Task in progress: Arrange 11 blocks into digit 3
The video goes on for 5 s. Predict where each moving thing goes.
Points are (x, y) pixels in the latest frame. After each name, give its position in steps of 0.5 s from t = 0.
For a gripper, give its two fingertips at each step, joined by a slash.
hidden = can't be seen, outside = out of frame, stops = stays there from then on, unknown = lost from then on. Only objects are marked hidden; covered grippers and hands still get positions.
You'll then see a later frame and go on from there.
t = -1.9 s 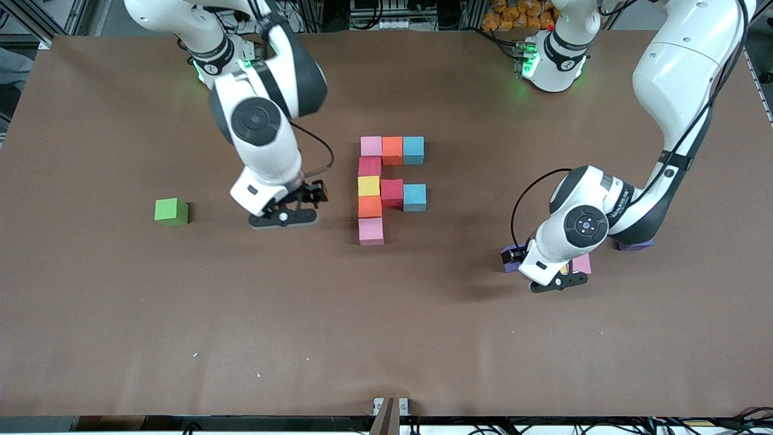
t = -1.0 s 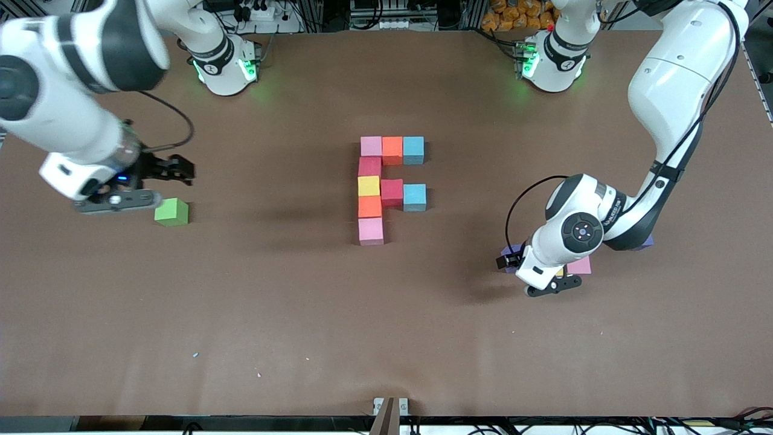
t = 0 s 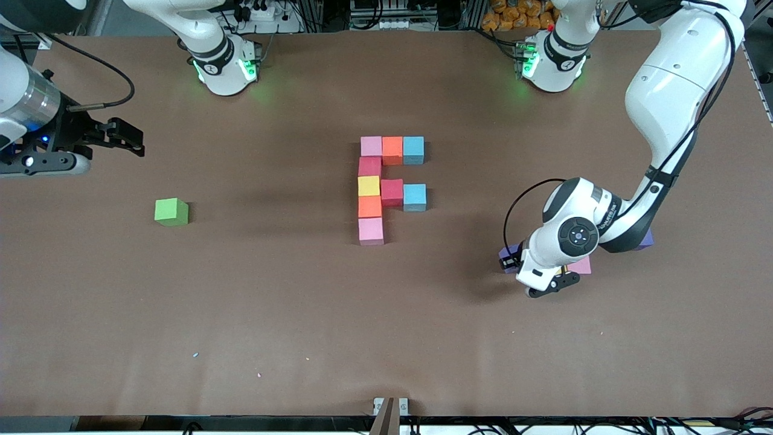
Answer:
purple block: (515, 259) (493, 259) (461, 251) (423, 241) (411, 236) (403, 232) (398, 231) stops
robot's left gripper: (509, 262)/(529, 254) (500, 269)/(516, 258) (461, 263)/(469, 245) (428, 250)/(430, 231) (415, 244)/(414, 225) (405, 238)/(404, 220) (404, 237)/(402, 219) (402, 238)/(400, 220) (399, 240)/(397, 222) stops
robot's right gripper: (93, 155)/(142, 152) (95, 160)/(141, 159) (72, 157)/(114, 159) (62, 149)/(104, 150) (64, 149)/(107, 150) stops

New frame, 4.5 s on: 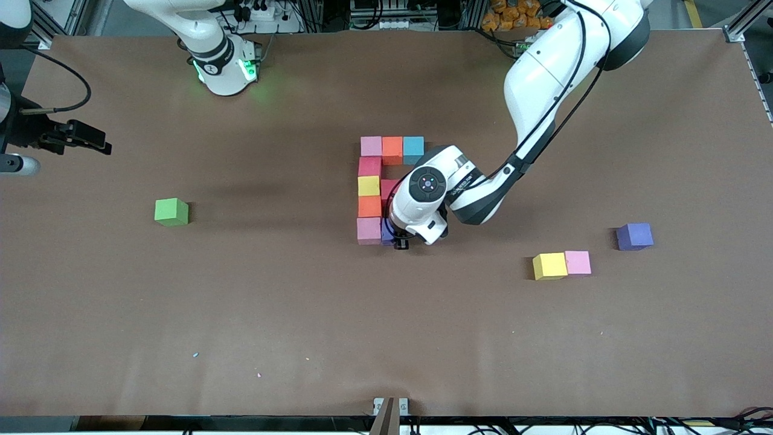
robot's left gripper: (396, 240)/(394, 223) (396, 241)/(394, 223) (397, 244)/(395, 221) (395, 248)/(392, 217) (398, 245)/(402, 213) (455, 271)/(459, 236) (525, 279)/(523, 243) (546, 273)/(545, 239) (563, 280)/(560, 246) (560, 281)/(558, 248) (555, 279)/(555, 249)

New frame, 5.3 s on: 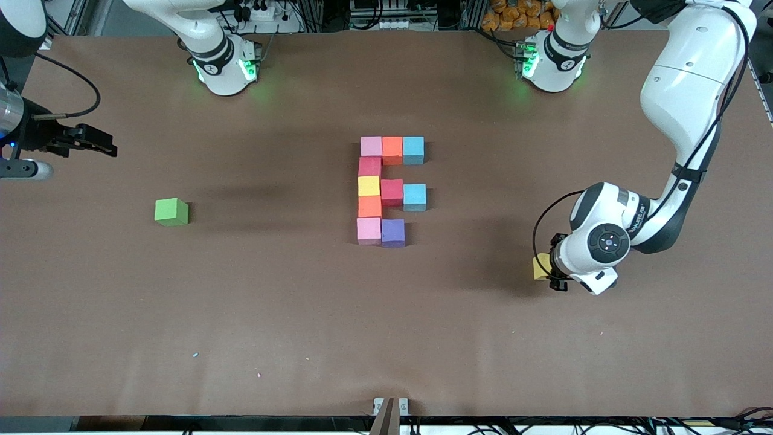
yellow block: (550, 266) (530, 267) (490, 260) (457, 250) (437, 241) (425, 235) (420, 234) (417, 233) stops
robot's left gripper: (553, 274)/(552, 254) (536, 275)/(536, 256) (494, 269)/(494, 251) (462, 258)/(461, 239) (443, 247)/(441, 229) (428, 241)/(427, 223) (421, 240)/(420, 222) (420, 240)/(418, 222) (417, 238)/(416, 221) (418, 240)/(417, 219) (418, 249)/(416, 218)

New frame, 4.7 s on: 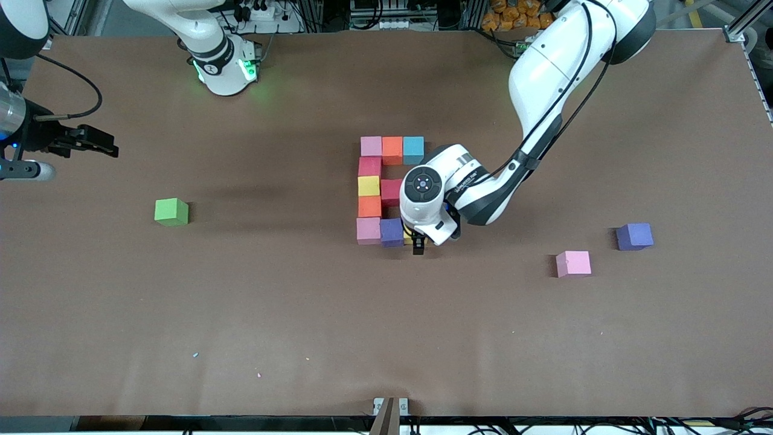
robot's left gripper: (419, 245)/(417, 215) (419, 249)/(417, 217) (424, 243)/(423, 210) (433, 236)/(437, 200) (454, 237)/(465, 200) (486, 221)/(510, 187) (512, 205)/(544, 174) (515, 205)/(550, 176) (537, 204)/(579, 182) (593, 195)/(641, 186) (613, 187)/(661, 181)

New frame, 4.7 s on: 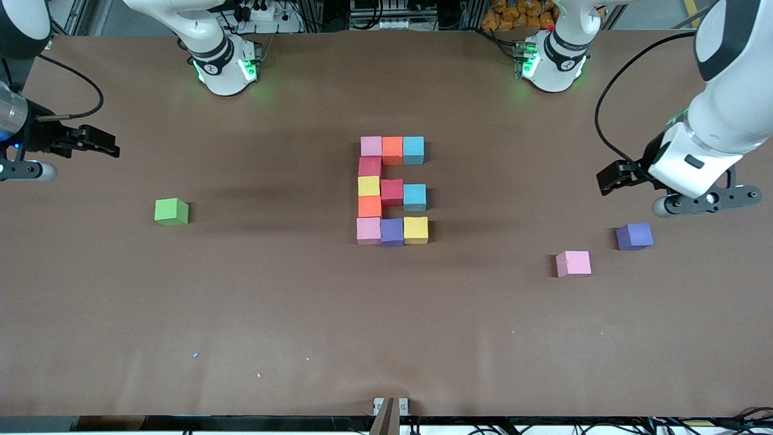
robot's left gripper: (604, 191)/(653, 184) (612, 183)/(661, 181) (650, 163)/(705, 166) (650, 157)/(703, 155) (653, 143)/(707, 139) (653, 143)/(707, 139) (650, 144)/(704, 140) (647, 147)/(700, 144) stops
robot's right gripper: (72, 153)/(117, 153) (74, 154)/(119, 153) (59, 157)/(106, 157) (42, 154)/(92, 153) (40, 150)/(91, 149) (41, 152)/(92, 151) (43, 156)/(94, 154) stops

